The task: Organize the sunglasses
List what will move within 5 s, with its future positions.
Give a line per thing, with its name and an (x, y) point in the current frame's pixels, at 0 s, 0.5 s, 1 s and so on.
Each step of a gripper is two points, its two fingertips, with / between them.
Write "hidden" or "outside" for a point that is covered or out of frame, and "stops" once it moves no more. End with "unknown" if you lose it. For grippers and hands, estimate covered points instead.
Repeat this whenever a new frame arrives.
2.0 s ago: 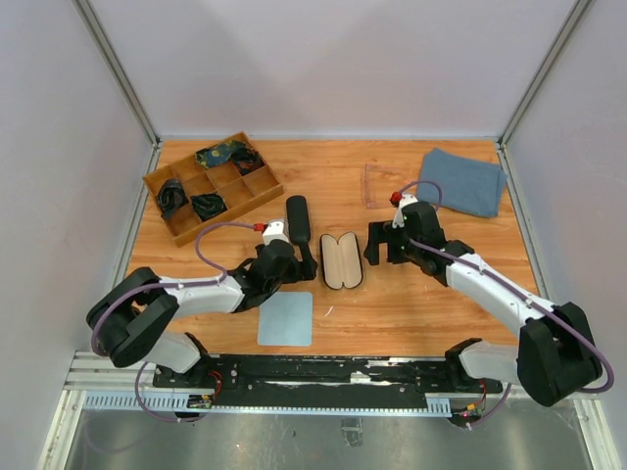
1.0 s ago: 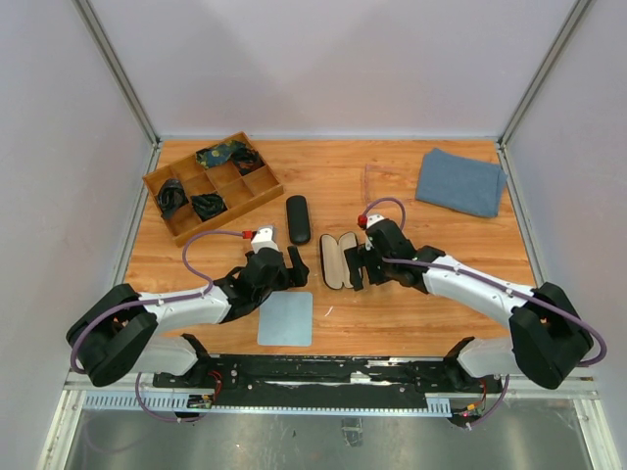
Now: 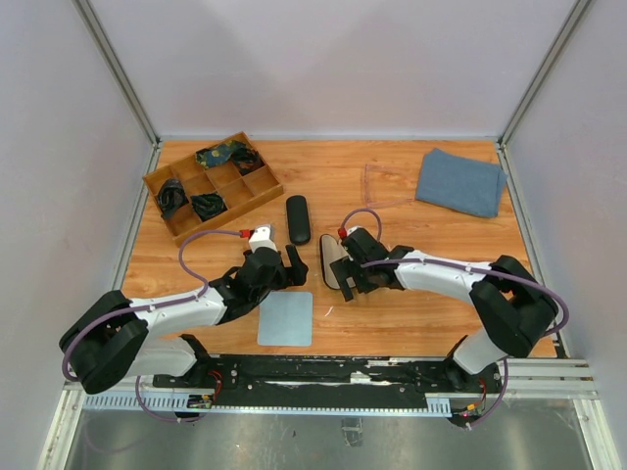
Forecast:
open glasses case with beige lining: (341, 260) (339, 256) (338, 252) (338, 252) (337, 251) (334, 247) (331, 244) stops
robot's left gripper: (278, 269)/(306, 266) (278, 269)/(306, 266) (278, 269)/(306, 266) (278, 270)/(306, 267) (279, 266)/(306, 263) (276, 268)/(304, 266) (274, 270)/(302, 267) (269, 273)/(297, 270) (264, 279)/(292, 275) (257, 289)/(284, 285) (258, 289)/(283, 284)
robot's right gripper: (346, 293)/(375, 279) (354, 280)/(385, 269) (366, 272)/(398, 262) (365, 276)/(396, 266) (361, 278)/(392, 269) (361, 267)/(392, 260) (361, 258)/(392, 251) (362, 252)/(392, 244) (365, 241)/(396, 234) (352, 274)/(377, 263) (332, 289)/(358, 275)

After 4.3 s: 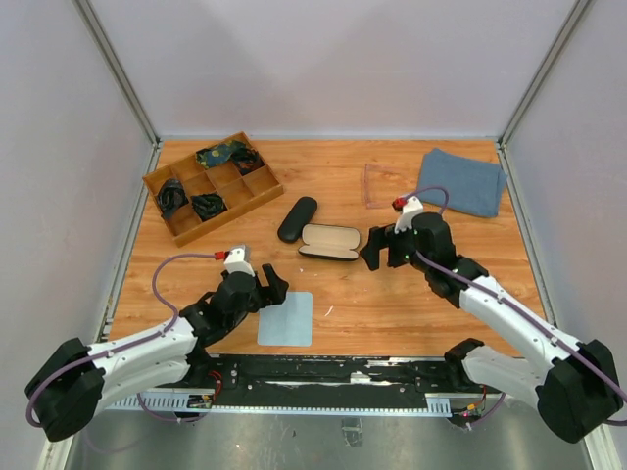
light blue cleaning cloth: (285, 318) (285, 318) (285, 318) (285, 318) (285, 318) (285, 318) (285, 318) (285, 318) (286, 318) (290, 315) (298, 310)
robot's left gripper: (259, 286)/(286, 282) (256, 290)/(282, 285) (261, 291)/(282, 286) (264, 292)/(280, 288) (266, 293)/(274, 291) (267, 293)/(269, 293) (269, 292)/(269, 292) (269, 292)/(269, 292) (268, 292)/(268, 292) (270, 292)/(270, 292) (280, 289)/(280, 289)
robot's right gripper: (360, 252)/(389, 242) (338, 290)/(362, 277) (329, 289)/(353, 277) (320, 293)/(340, 282) (310, 295)/(327, 286) (306, 297)/(321, 288) (304, 297)/(313, 291) (302, 300)/(308, 296) (306, 297)/(306, 297) (309, 294)/(310, 293) (318, 289)/(319, 289)

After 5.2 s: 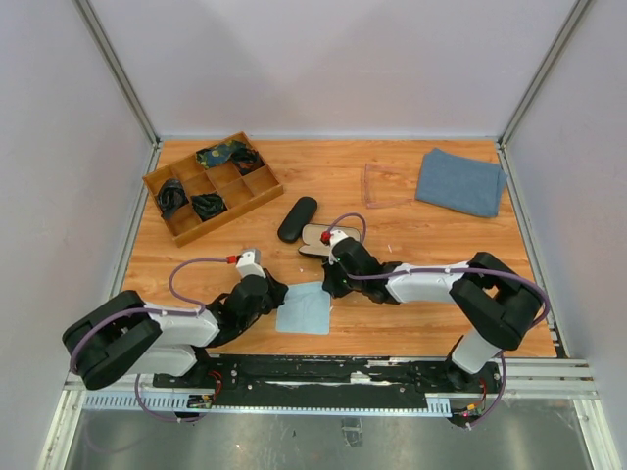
light blue cleaning cloth: (304, 307) (316, 299) (319, 296) (321, 296) (320, 299) (319, 303) (319, 306) stops
robot's left gripper: (286, 286)/(286, 286) (299, 277)/(299, 277) (306, 271)/(306, 271) (308, 268)/(308, 268) (308, 274)/(308, 274) (305, 282)/(305, 282) (305, 288)/(305, 288) (304, 291)/(304, 291) stops
robot's right gripper: (324, 287)/(325, 286) (337, 279)/(337, 279) (340, 276)/(340, 276) (342, 280)/(343, 279) (337, 284)/(338, 284) (337, 293)/(338, 293) (337, 302)/(337, 301) (338, 303)/(338, 302) (340, 302)/(340, 301) (337, 306)/(337, 306) (337, 308)/(337, 307)

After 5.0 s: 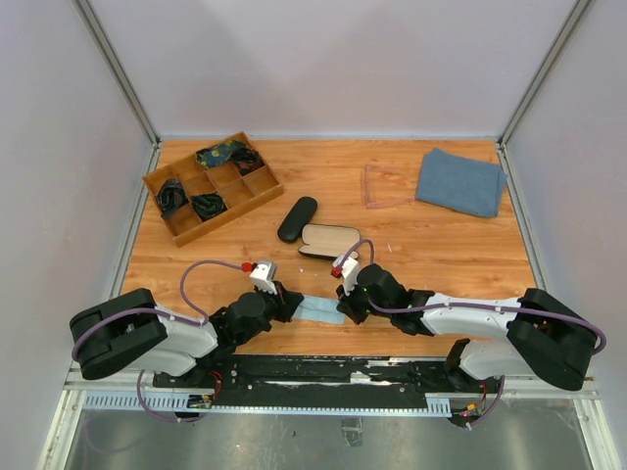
robot's left gripper: (303, 295)/(303, 295) (303, 298)/(303, 298) (303, 299)/(304, 299) (303, 298)/(307, 299) (305, 297)/(308, 298) (301, 292)/(304, 293) (292, 295)/(302, 297) (284, 284)/(304, 289) (290, 294)/(307, 300) (295, 293)/(308, 298) (298, 295)/(304, 298)
robot's right gripper: (337, 308)/(337, 307) (337, 308)/(337, 308) (337, 314)/(339, 310) (335, 316)/(339, 311) (334, 321)/(337, 316) (334, 326)/(337, 320) (338, 312)/(350, 299) (344, 300)/(358, 289) (342, 299)/(357, 289) (338, 303)/(352, 294) (337, 303)/(348, 295)

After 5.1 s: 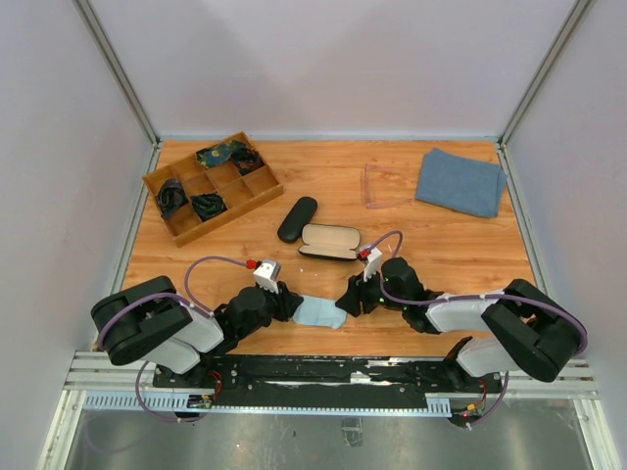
light blue cleaning cloth: (318, 311) (318, 311) (320, 310) (322, 294) (324, 278) (327, 264) (328, 257) (328, 253) stops
robot's left gripper: (298, 296)/(303, 297) (300, 296)/(301, 297) (302, 295)/(302, 295) (305, 278)/(305, 278) (306, 264)/(306, 264) (309, 250)/(309, 250) (311, 242)/(311, 242) stops
robot's right gripper: (336, 303)/(345, 296) (337, 303)/(341, 300) (339, 301)/(340, 301) (340, 284)/(341, 283) (343, 271)/(343, 270) (345, 256)/(345, 255) (345, 246)/(345, 245) stops

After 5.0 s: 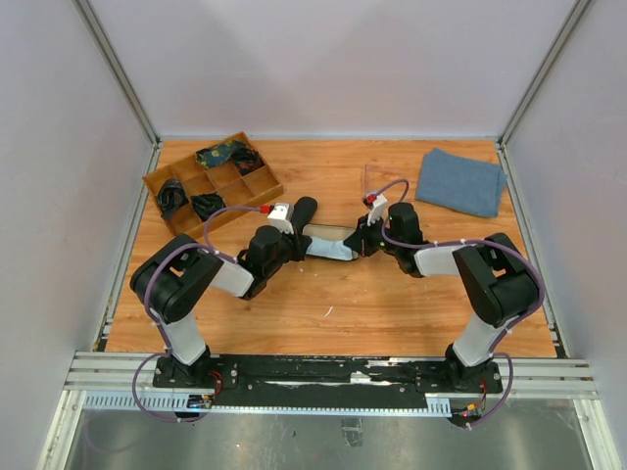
open glasses case with beige lining: (329, 242) (329, 242) (329, 242) (329, 242) (329, 242) (329, 242) (324, 246) (318, 250) (313, 255) stops
light blue cleaning cloth: (330, 249) (330, 248) (330, 249) (328, 249) (328, 249) (327, 249) (321, 251) (313, 255) (307, 257) stops
robot's left gripper: (310, 238)/(310, 238) (310, 239)/(311, 239) (300, 233)/(317, 236) (287, 235)/(305, 236) (271, 255)/(289, 256) (266, 259)/(285, 260) (264, 262)/(283, 263) (263, 263)/(282, 264) (262, 264)/(281, 265) (261, 265)/(280, 266) (257, 267)/(277, 266)
robot's right gripper: (344, 242)/(344, 242) (344, 241)/(345, 240) (342, 238)/(350, 234) (359, 230)/(387, 225) (366, 234)/(396, 232) (360, 232)/(389, 228) (355, 245)/(383, 238) (344, 255)/(371, 245) (337, 261)/(363, 249) (341, 257)/(369, 246) (344, 252)/(373, 242)

